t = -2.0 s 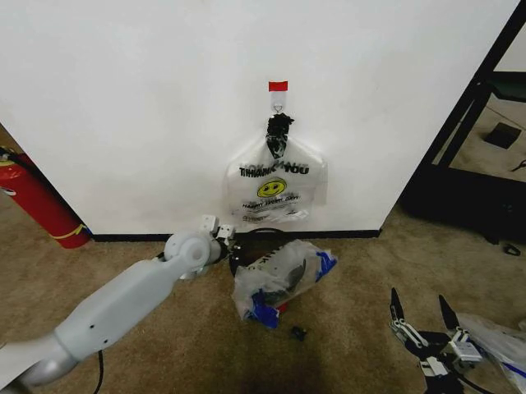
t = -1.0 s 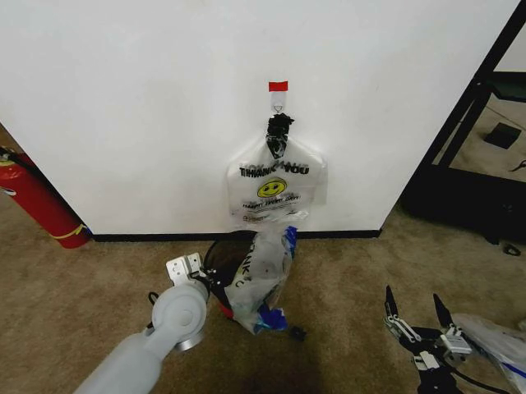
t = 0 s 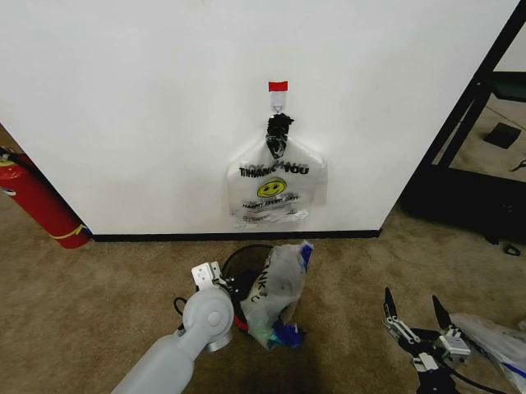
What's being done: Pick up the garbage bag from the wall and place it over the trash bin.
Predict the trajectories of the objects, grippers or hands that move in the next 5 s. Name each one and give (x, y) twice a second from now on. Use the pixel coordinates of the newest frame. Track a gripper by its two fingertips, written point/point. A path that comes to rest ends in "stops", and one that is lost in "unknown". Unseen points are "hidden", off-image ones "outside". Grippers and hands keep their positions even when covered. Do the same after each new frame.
robot's left gripper: (224, 283)/(228, 281) (206, 278)/(226, 271) (209, 254)/(243, 254) (210, 242)/(244, 245) (204, 239)/(239, 243) (206, 236)/(241, 241) (208, 239)/(243, 243) (208, 241)/(243, 246) (209, 243)/(244, 247) stops
robot's right gripper: (431, 296)/(390, 291) (426, 296)/(385, 290) (374, 283)/(337, 280) (338, 281)/(306, 283) (318, 280)/(288, 282) (315, 285)/(285, 282) (307, 283)/(278, 276) (305, 292)/(276, 284) (304, 291)/(278, 283) (296, 291)/(280, 286) (289, 289)/(288, 289)

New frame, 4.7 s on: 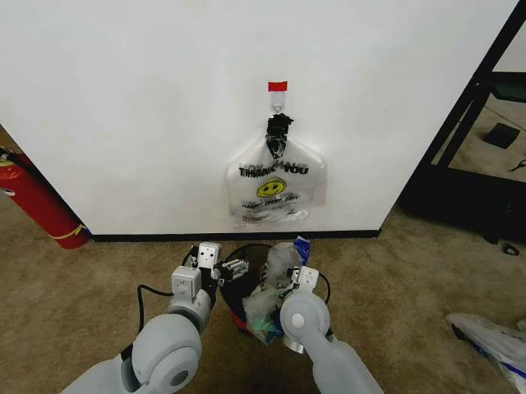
clear plastic bag with blue handles: (276, 291) (278, 291) (298, 283) (307, 282) (314, 283) (320, 285) (316, 283) (312, 280) (296, 275) (286, 272) (294, 270)
black mesh trash bin: (258, 286) (259, 286) (277, 279) (286, 278) (293, 278) (299, 279) (297, 281) (294, 284) (295, 285) (292, 281) (299, 275)
robot's left gripper: (209, 245)/(244, 250) (209, 246)/(244, 251) (219, 222)/(254, 230) (279, 211)/(314, 223) (308, 228)/(342, 242) (310, 232)/(333, 244) (313, 237)/(319, 240) (303, 227)/(303, 227) (275, 222)/(275, 222) (254, 231)/(254, 231) (254, 225)/(269, 230)
robot's right gripper: (292, 290)/(283, 287) (289, 290)/(289, 290) (310, 277)/(310, 277) (330, 271)/(330, 271) (333, 276)/(332, 276) (335, 278)/(335, 278) (333, 279)/(333, 278) (331, 282)/(331, 282) (330, 283)/(330, 283) (327, 278)/(327, 278) (332, 272)/(332, 272)

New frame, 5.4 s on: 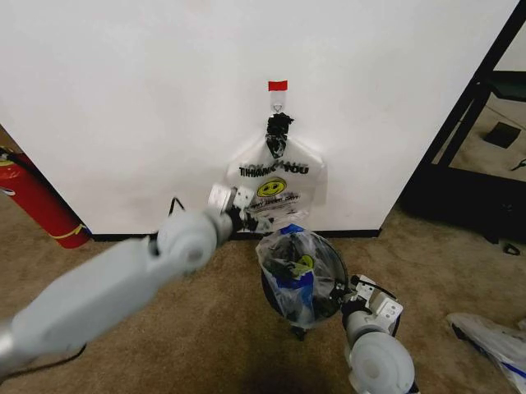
clear plastic bag with blue handles: (298, 273) (306, 275) (306, 276) (307, 276) (308, 274) (311, 272) (319, 271) (322, 273) stops
black mesh trash bin: (304, 277) (311, 278) (312, 278) (312, 278) (312, 278) (316, 276) (323, 273) (329, 272) stops
robot's left gripper: (244, 203)/(271, 215) (287, 238)/(313, 268) (303, 256)/(329, 284) (297, 275)/(321, 298) (297, 283)/(308, 293) (304, 280)/(304, 280) (297, 294)/(297, 294) (294, 311)/(294, 311) (287, 298)/(287, 298) (268, 284)/(280, 295) (256, 256)/(284, 275)
robot's right gripper: (337, 279)/(336, 279) (344, 282)/(344, 282) (347, 282)/(347, 282) (346, 282)/(346, 282) (345, 281)/(345, 281) (349, 282)/(349, 281) (353, 283)/(353, 283) (359, 281)/(359, 281) (355, 281)/(355, 281) (361, 282)/(361, 282) (364, 279)/(364, 279)

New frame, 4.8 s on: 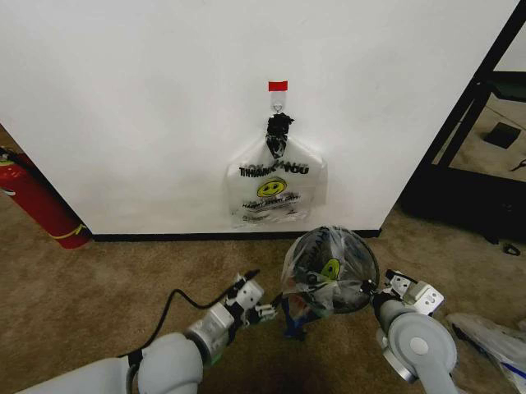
robot's left gripper: (259, 275)/(279, 295) (262, 248)/(292, 256) (269, 248)/(288, 245) (282, 255)/(290, 255) (287, 253)/(287, 253) (277, 251)/(277, 251) (277, 256)/(283, 257) (255, 251)/(277, 254) (222, 217)/(252, 219) (286, 242)/(302, 250) (337, 253)/(337, 253)
robot's right gripper: (365, 281)/(365, 281) (360, 278)/(360, 278) (359, 279)/(359, 279) (360, 279)/(359, 278) (360, 279)/(360, 279) (359, 279)/(359, 279) (356, 277)/(356, 277) (355, 279)/(355, 279) (359, 282)/(359, 282) (363, 278)/(363, 278) (364, 278)/(364, 278)

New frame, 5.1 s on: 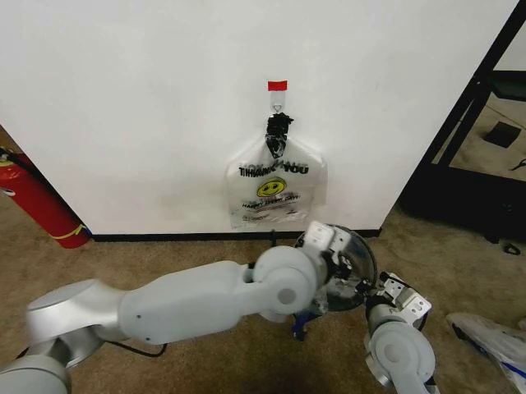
clear plastic bag with blue handles: (327, 273) (327, 273) (324, 272) (322, 271) (320, 271) (319, 270) (318, 270) stops
black mesh trash bin: (333, 270) (333, 269) (330, 268) (328, 268) (325, 268) (324, 268) (323, 268) (322, 268) stops
robot's left gripper: (345, 258)/(345, 258) (336, 262)/(336, 262) (331, 265)/(331, 265) (327, 267)/(327, 267) (325, 270)/(330, 273) (317, 265)/(336, 278) (312, 259)/(339, 276) (319, 256)/(337, 266) (314, 260)/(317, 262) (315, 266)/(315, 266) (323, 262)/(323, 262)
robot's right gripper: (365, 278)/(365, 278) (366, 277)/(366, 277) (363, 275)/(363, 275) (361, 274)/(361, 274) (360, 275)/(360, 274) (357, 275)/(357, 275) (356, 275)/(356, 275) stops

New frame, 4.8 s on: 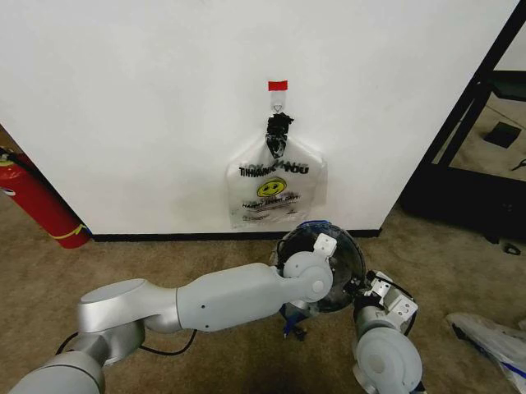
robot's left gripper: (322, 264)/(322, 264) (321, 260)/(321, 260) (320, 259)/(321, 259) (323, 268)/(323, 268) (326, 281)/(327, 281) (327, 279)/(327, 279) (328, 277)/(329, 277) (336, 274)/(336, 274) (325, 264)/(326, 264) (321, 266)/(321, 266) (317, 263)/(317, 263)

